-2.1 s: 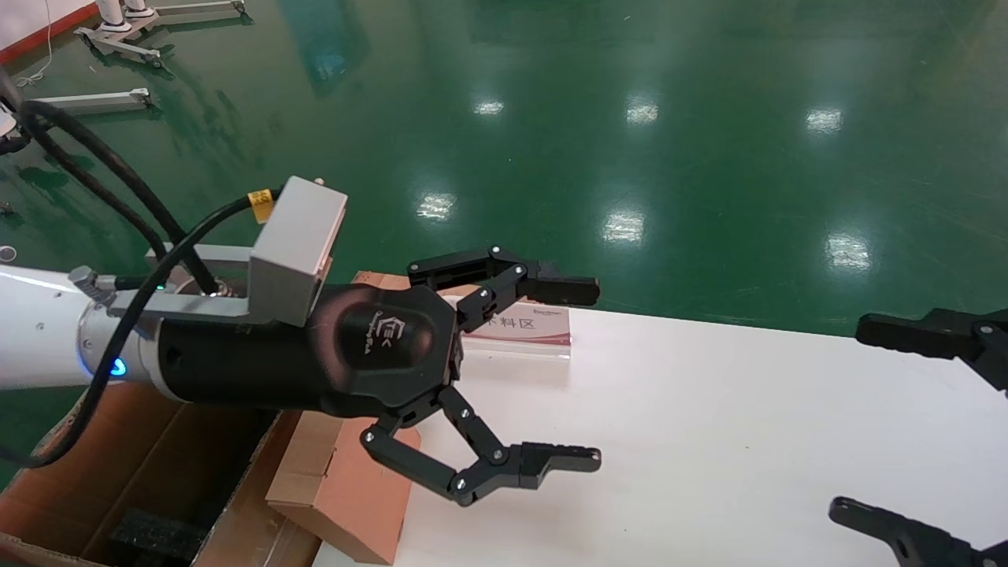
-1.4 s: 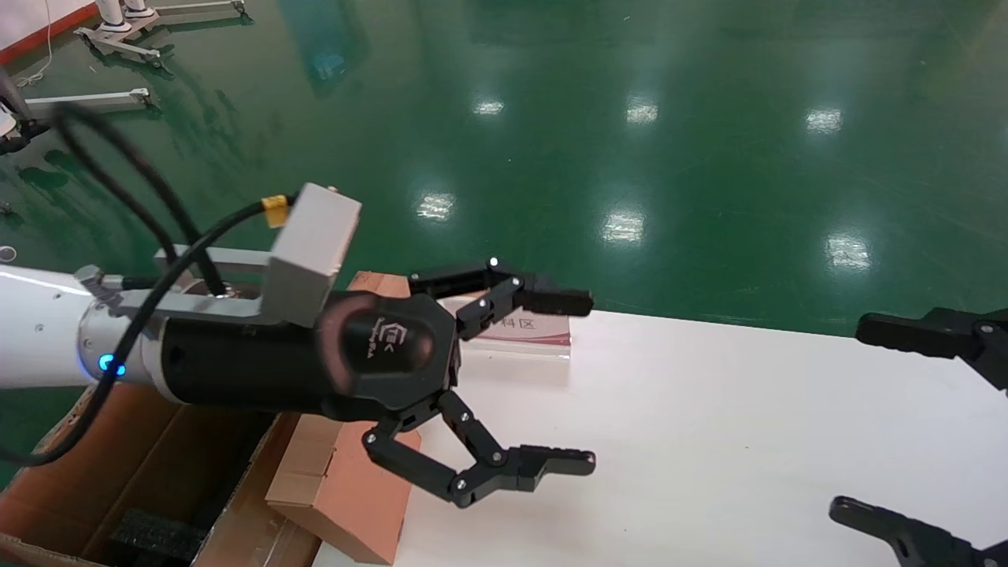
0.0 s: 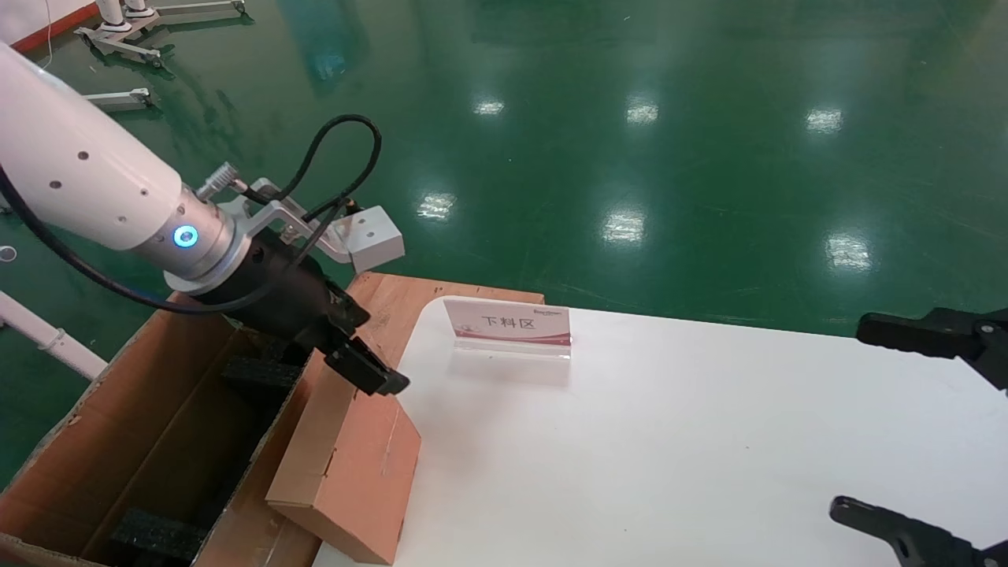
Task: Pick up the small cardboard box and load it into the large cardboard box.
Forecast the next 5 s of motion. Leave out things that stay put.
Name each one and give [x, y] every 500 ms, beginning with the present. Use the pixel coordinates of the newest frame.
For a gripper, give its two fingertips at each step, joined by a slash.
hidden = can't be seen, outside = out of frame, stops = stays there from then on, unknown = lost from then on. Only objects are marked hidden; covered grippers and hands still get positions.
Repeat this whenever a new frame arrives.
small cardboard box: [347, 457] [347, 457] [347, 457] [347, 457] [347, 457] [347, 457] [346, 455] [350, 449] [365, 398] [326, 286] [228, 224]
robot's left gripper: [412, 394]/[388, 337] [381, 406]/[353, 351] [361, 436]/[329, 382] [353, 466]/[322, 411] [346, 487]/[317, 430] [345, 491]/[317, 434] [346, 486]/[321, 436] [345, 477]/[329, 447] [360, 424]/[353, 413] [316, 285]/[309, 278] [211, 244]/[204, 236]
robot's right gripper: [964, 535]/[978, 361] [964, 535]/[978, 361] [964, 535]/[978, 361] [964, 535]/[978, 361] [964, 535]/[978, 361] [963, 534]/[977, 362] [951, 517]/[965, 368] [930, 476]/[940, 389] [923, 441]/[926, 415] [923, 432]/[924, 423] [923, 432]/[924, 424]

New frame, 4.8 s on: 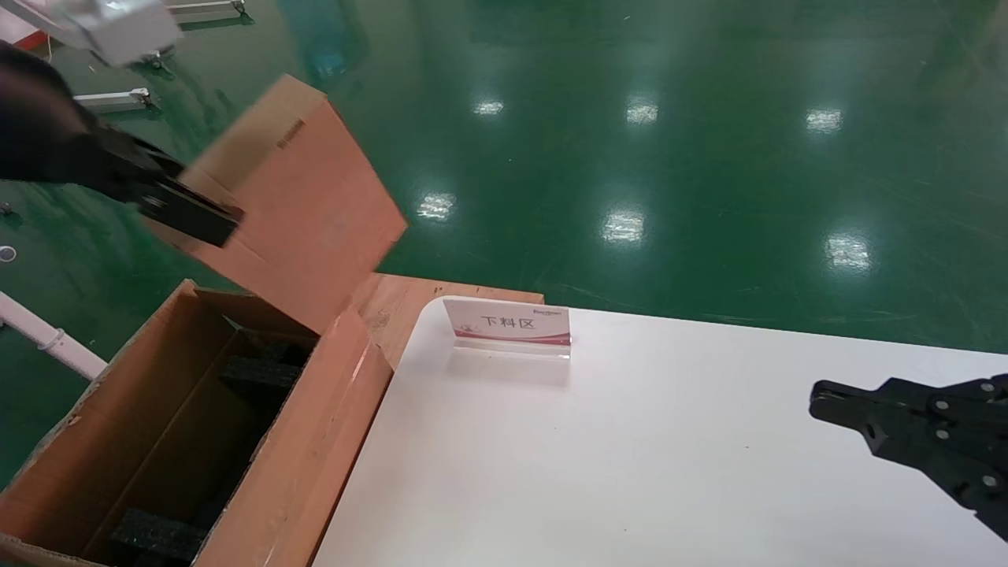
small cardboard box: [279, 205] [151, 252] [116, 354] [103, 398] [101, 414] [100, 427] [103, 427] [120, 407] [133, 405] [128, 421] [124, 426]
robot's left gripper: [257, 242]/[250, 234] [146, 288]/[138, 280] [90, 381]/[83, 375] [105, 415]/[98, 410] [113, 429]/[105, 424] [106, 441]/[99, 436] [110, 433]/[102, 428] [126, 404]/[119, 400] [133, 406]/[126, 402] [119, 430]/[111, 426] [118, 434]/[104, 427]
robot's right gripper: [923, 432]/[924, 424] [923, 432]/[924, 423] [923, 444]/[927, 412] [932, 481]/[943, 386] [954, 521]/[968, 366] [964, 534]/[978, 361] stops

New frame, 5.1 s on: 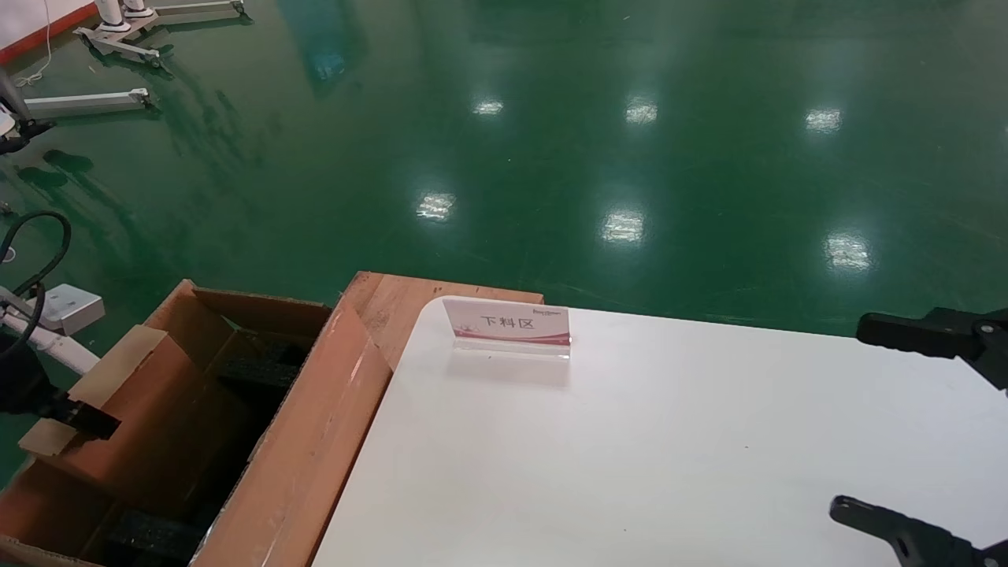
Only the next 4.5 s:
small cardboard box: [123, 427] [217, 477] stops
robot's left gripper: [120, 434]/[103, 425] [138, 427]/[102, 408] [235, 338]/[195, 303] [300, 304]/[263, 259] [386, 327]/[362, 270] [490, 378]/[480, 302] [576, 439]/[578, 332] [604, 477]/[611, 331] stops

